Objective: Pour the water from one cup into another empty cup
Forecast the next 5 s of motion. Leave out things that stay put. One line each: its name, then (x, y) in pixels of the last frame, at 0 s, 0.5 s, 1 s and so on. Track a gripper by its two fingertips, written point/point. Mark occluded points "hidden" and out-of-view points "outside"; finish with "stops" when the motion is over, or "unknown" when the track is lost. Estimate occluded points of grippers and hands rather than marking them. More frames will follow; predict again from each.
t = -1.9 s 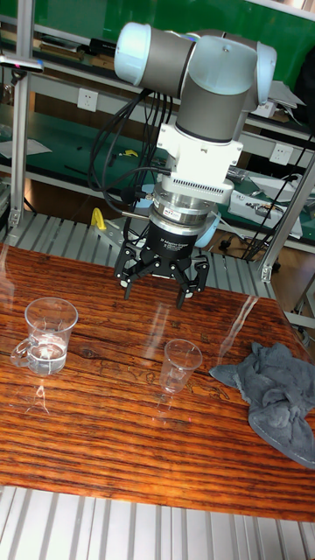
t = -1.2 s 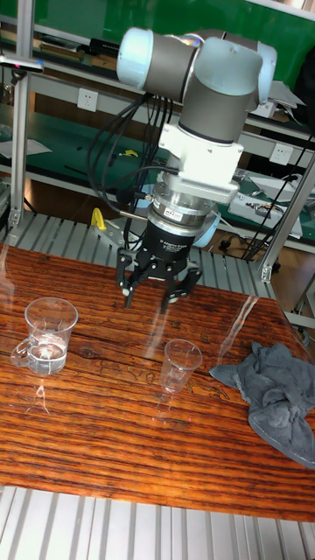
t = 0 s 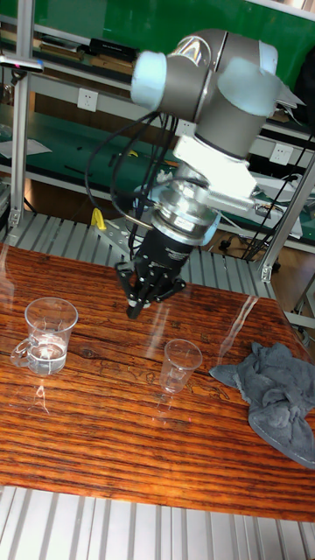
black two-finger gripper: (129, 316)/(134, 318) (135, 316)/(139, 318) (140, 316)/(144, 318) (133, 315)/(137, 316) (129, 316)/(133, 318) (125, 319)/(129, 320) (84, 315)/(88, 315) (48, 316)/(52, 316) (29, 323)/(37, 321) (18, 325)/(42, 317) (19, 327)/(41, 320)

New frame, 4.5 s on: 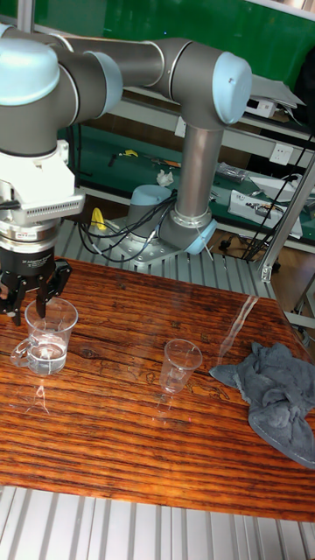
clear mug with handle: (47, 337) (47, 337) (47, 337) (47, 337) (47, 337) (47, 337) (49, 338) (48, 336) (47, 332) (45, 326) (56, 327)
black two-finger gripper: (18, 325)/(42, 317) (19, 327)/(41, 320) (21, 330)/(39, 323) (24, 332)/(41, 325) (27, 335)/(41, 328) (28, 336)/(40, 330) (33, 335)/(39, 332) (33, 331)/(38, 329) (32, 326)/(37, 324) (31, 316)/(37, 314) (44, 313)/(50, 313)

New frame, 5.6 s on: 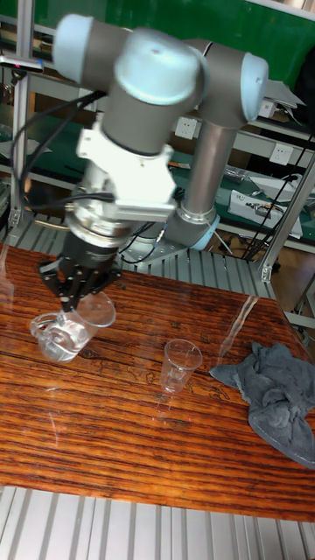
clear mug with handle: (73, 327) (80, 328) (88, 329) (88, 330) (86, 330) (117, 334) (138, 336) (131, 332) (133, 332) (134, 333) (137, 334)
black two-finger gripper: (66, 311)/(71, 311) (75, 310)/(80, 311) (84, 309)/(89, 310) (85, 308)/(91, 309) (85, 308)/(90, 309) (116, 312)/(121, 313) (138, 314)/(143, 316) (134, 309)/(138, 311) (138, 309)/(141, 312) (142, 309)/(145, 313) (147, 311)/(150, 315)

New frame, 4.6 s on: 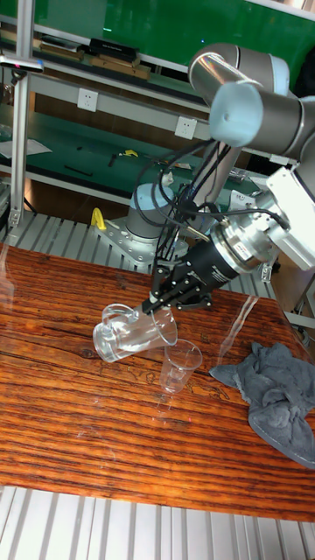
clear mug with handle: (134, 333) (138, 335) (141, 336) (143, 337) (145, 336) (144, 335) (145, 337) (145, 336) (146, 335) stops
black two-finger gripper: (143, 310)/(146, 313) (148, 311)/(151, 315) (153, 313)/(155, 317) (156, 313)/(158, 317) (158, 313)/(161, 317) (158, 312)/(161, 316) (159, 313)/(162, 317) (161, 313)/(163, 317) (163, 313)/(165, 317) stops

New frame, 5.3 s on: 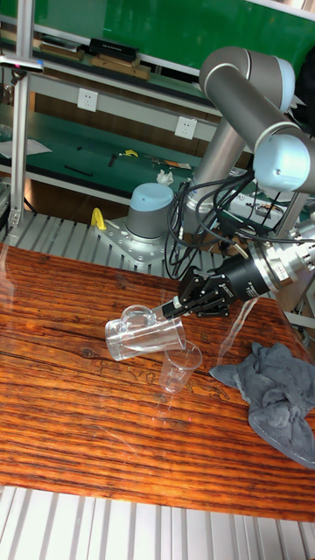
clear mug with handle: (145, 333) (145, 334) (148, 335) (151, 336) (151, 336) (149, 335) (147, 334) (146, 333) (145, 332) stops
black two-finger gripper: (164, 312)/(166, 316) (165, 312)/(167, 316) (168, 313)/(170, 317) (171, 314)/(173, 318) (171, 314)/(173, 318) (170, 313)/(172, 317) (169, 313)/(171, 317) (168, 312)/(170, 316) stops

